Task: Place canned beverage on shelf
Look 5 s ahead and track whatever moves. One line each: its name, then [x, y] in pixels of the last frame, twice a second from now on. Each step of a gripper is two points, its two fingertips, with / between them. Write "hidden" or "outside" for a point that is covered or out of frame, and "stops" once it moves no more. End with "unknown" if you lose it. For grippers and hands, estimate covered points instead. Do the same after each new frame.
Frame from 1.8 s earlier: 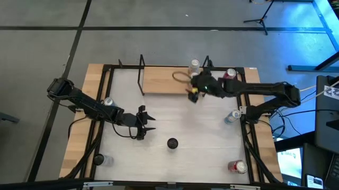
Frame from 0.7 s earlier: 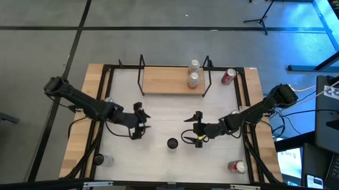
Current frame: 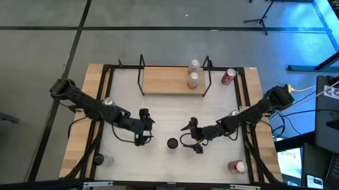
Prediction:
blue and silver slim can: [233, 117] hidden hidden hidden hidden hidden [212, 118] [195, 115] [181, 108] [167, 109] [165, 111]
robot's left gripper: [156, 123]/[154, 136] [157, 127]/[156, 140] [157, 129]/[155, 142] [157, 129]/[155, 142] [157, 128]/[155, 141] [157, 128]/[155, 141] [157, 128]/[154, 141] [152, 126]/[150, 138] [148, 124]/[146, 136] stops
robot's right gripper: [182, 146]/[181, 131] [195, 135]/[196, 121] [224, 116]/[234, 107] [231, 117]/[242, 109] [231, 119]/[239, 113] [229, 118]/[235, 113] [215, 122]/[218, 116] [198, 117]/[200, 111] [185, 110]/[185, 103] [179, 109]/[180, 105] [171, 111]/[172, 101]

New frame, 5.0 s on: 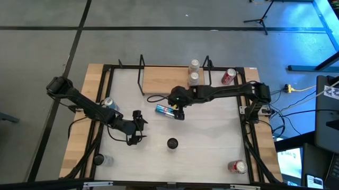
blue and silver slim can: [165, 111] [164, 113] [163, 113] [165, 114] [168, 115] [170, 115] [169, 116] [168, 117] [167, 117] [166, 109] [164, 95]
robot's left gripper: [148, 123]/[147, 136] [149, 123]/[147, 136] [149, 123]/[148, 136] [150, 122]/[149, 135] [152, 119]/[152, 132] [156, 108]/[159, 119] [160, 108]/[161, 120] [164, 110]/[164, 120] [165, 112]/[165, 119] [165, 109]/[166, 117] [164, 90]/[165, 98]
robot's right gripper: [171, 111]/[172, 101] [169, 117]/[170, 107] [169, 119]/[170, 109] [171, 119]/[171, 113] [175, 122]/[175, 115] [173, 117]/[173, 110] [171, 121]/[171, 114] [170, 122]/[170, 114] [170, 122]/[170, 114] [180, 121]/[180, 109] [186, 119]/[186, 105]

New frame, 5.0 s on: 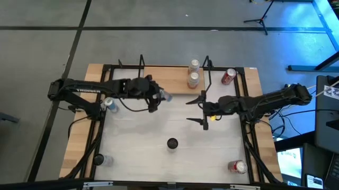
blue and silver slim can: [164, 95] [171, 77] [174, 69] [172, 66] [177, 64] [178, 67] stops
robot's left gripper: [164, 90]/[165, 98] [172, 70]/[173, 78] [176, 63]/[177, 70] [174, 61]/[174, 67] [179, 59]/[179, 65] [180, 61]/[180, 68] [181, 62]/[181, 69] [182, 64]/[183, 71] [182, 63]/[182, 70] [182, 61]/[182, 71] [174, 57]/[175, 68]

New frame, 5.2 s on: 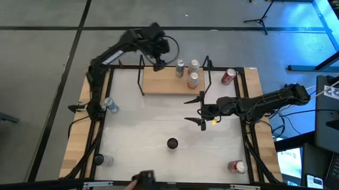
blue and silver slim can: [111, 105] [111, 105] [111, 105] [111, 105] [111, 105] [112, 106] [117, 110] [119, 113] [116, 113] [113, 114] [111, 116]
robot's left gripper: [164, 54]/[166, 65] [140, 65]/[143, 76] [125, 86]/[129, 95] [111, 89]/[120, 97] [108, 97]/[116, 104] [104, 99]/[113, 106] [109, 101]/[115, 106] [114, 104]/[118, 110] [120, 107]/[120, 117] [118, 113]/[117, 122] [122, 116]/[120, 125]

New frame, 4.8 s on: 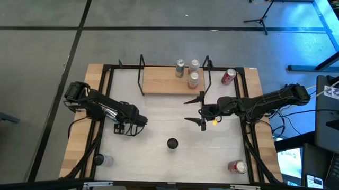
blue and silver slim can: [111, 115] [112, 118] [115, 119] [121, 119] [126, 118] [146, 115] [151, 117] [155, 119] [156, 117] [154, 116] [153, 117]
robot's left gripper: [119, 115]/[117, 124] [121, 117]/[120, 126] [124, 118]/[123, 125] [131, 117]/[130, 124] [138, 114]/[138, 122] [148, 111]/[148, 119] [155, 114]/[154, 122] [159, 116]/[158, 125] [156, 113]/[155, 123] [150, 113]/[149, 124] [149, 113]/[149, 124]
robot's right gripper: [184, 118]/[184, 105] [184, 119]/[183, 105] [184, 119]/[183, 105] [184, 119]/[183, 105] [184, 118]/[183, 105] [184, 122]/[182, 108] [182, 119]/[181, 106] [171, 119]/[172, 106] [169, 124]/[168, 110] [170, 123]/[169, 107] [162, 125]/[161, 109]

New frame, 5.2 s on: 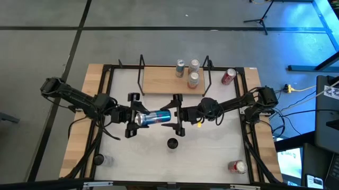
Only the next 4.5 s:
blue and silver slim can: [153, 118] [153, 117] [162, 103] [179, 94] [184, 102] [185, 107] hidden hidden [188, 113] [188, 113]
robot's left gripper: [149, 113]/[148, 124] [151, 109]/[150, 123] [151, 97]/[153, 110] [148, 100]/[150, 112] [148, 102]/[150, 114] [148, 102]/[150, 114] [148, 102]/[150, 114] [148, 102]/[150, 114] [152, 104]/[154, 115] [165, 105]/[167, 115]
robot's right gripper: [161, 124]/[160, 110] [160, 122]/[160, 111] [168, 107]/[169, 98] [184, 99]/[186, 90] [195, 107]/[196, 100] [190, 115]/[191, 108] [187, 117]/[188, 109] [188, 115]/[189, 106] [199, 119]/[202, 109] [193, 124]/[196, 115]

